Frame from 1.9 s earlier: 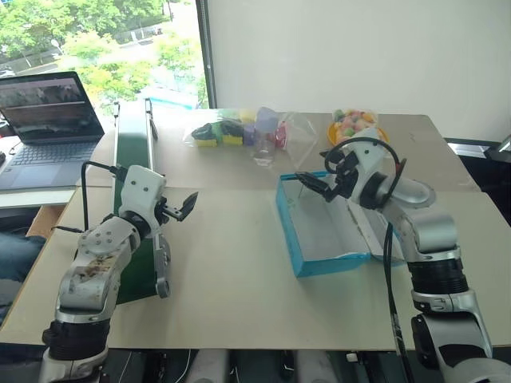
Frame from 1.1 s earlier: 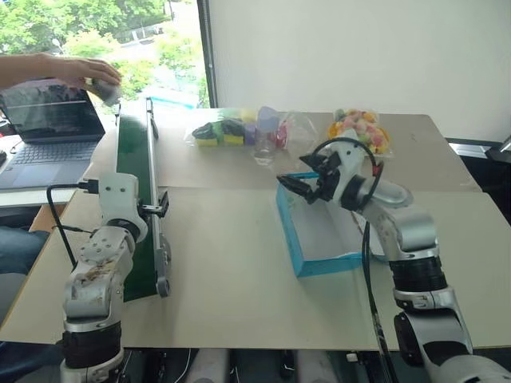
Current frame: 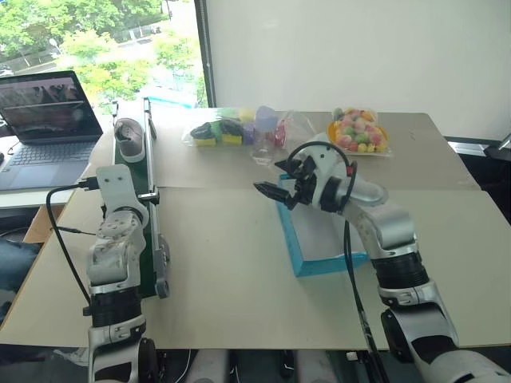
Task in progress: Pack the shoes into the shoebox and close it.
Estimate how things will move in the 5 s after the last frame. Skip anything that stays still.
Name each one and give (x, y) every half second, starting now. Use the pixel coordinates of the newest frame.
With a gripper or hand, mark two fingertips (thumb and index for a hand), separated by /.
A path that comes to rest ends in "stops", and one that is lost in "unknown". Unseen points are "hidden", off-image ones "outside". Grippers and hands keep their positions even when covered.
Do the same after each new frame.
gray shoe with white sole: (130, 140) (129, 161) (134, 176) (207, 139) (252, 139) (270, 143) (276, 133) (330, 121) (328, 193) (317, 207) (315, 209)
blue shoebox with hinged lid: (328, 223) (327, 223) (329, 222) (332, 223) (329, 222) (327, 221) (326, 221) (325, 221) (322, 219) (322, 214) (322, 213)
small green conveyor belt: (136, 199) (135, 199) (139, 198) (148, 193) (155, 191) (159, 190) (159, 190) (158, 190) stops
left gripper: (155, 185)/(112, 189) (148, 175)/(107, 184) (147, 180)/(122, 185) (215, 157)/(191, 147) (258, 163)/(235, 144) (274, 172)/(252, 149) (261, 169)/(234, 142) (258, 162)/(229, 127) (273, 178)/(251, 140) (263, 203)/(243, 164) (259, 211)/(240, 172)
right gripper: (253, 184)/(274, 164) (257, 181)/(279, 160) (259, 176)/(282, 155) (265, 147)/(269, 140) (270, 133)/(274, 128) (269, 128)/(274, 124) (279, 120)/(284, 115) (330, 107)/(335, 101) (326, 182)/(330, 175) (306, 198)/(311, 192) (295, 173)/(309, 153)

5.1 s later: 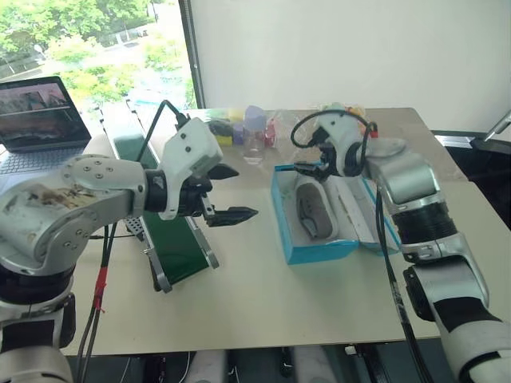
gray shoe with white sole: hidden (6, 120) (125, 109) (131, 125) (140, 145) (150, 154) (159, 157) (194, 151) (263, 162) (270, 155) (267, 157)
left gripper: (259, 211)/(240, 173) (205, 176)/(170, 161) (167, 154)/(121, 154) (173, 153)/(130, 155) (169, 163)/(130, 170) (169, 163)/(135, 171) (170, 159)/(143, 164) (195, 147)/(177, 144) (270, 141)/(258, 135) (276, 134)/(267, 128) (280, 136)/(269, 122)
right gripper: (293, 166)/(310, 142) (259, 166)/(277, 144) (255, 172)/(271, 146) (258, 175)/(275, 151) (273, 168)/(292, 146) (275, 166)/(296, 146) (275, 167)/(297, 147) (279, 152)/(300, 140) (282, 124)/(297, 115) (286, 127)/(291, 120) (284, 130)/(289, 124)
human hand: outside (4, 113)/(22, 101) (79, 97)/(101, 79) outside outside outside outside outside outside outside outside

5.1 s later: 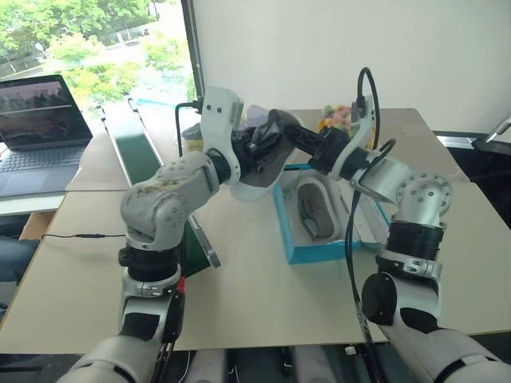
gray shoe with white sole: (266, 157) (289, 176) (311, 196) (299, 215) (296, 219) (299, 221) (301, 221) (300, 221) (295, 219) (295, 219) hidden
blue shoebox with hinged lid: (324, 213) (324, 213) (323, 214) (322, 216) (319, 215) (324, 216) (326, 216) (324, 215) (321, 213) (326, 205) (313, 211)
left gripper: (281, 136)/(269, 121) (276, 172)/(257, 154) (266, 203)/(249, 184) (259, 223)/(246, 201) (259, 223)/(246, 199) (263, 223)/(252, 199) (273, 222)/(267, 196) (276, 221)/(271, 195) (271, 218)/(265, 191) (269, 214)/(263, 188) (268, 211)/(261, 186)
right gripper: (283, 130)/(288, 125) (301, 147)/(305, 142) (315, 168)/(318, 164) (300, 192)/(304, 188) (285, 198)/(290, 193) (292, 176)/(311, 160) (346, 213)/(351, 210) (361, 269)/(365, 266) (353, 244)/(358, 242) (363, 204)/(368, 202) (333, 203)/(337, 200)

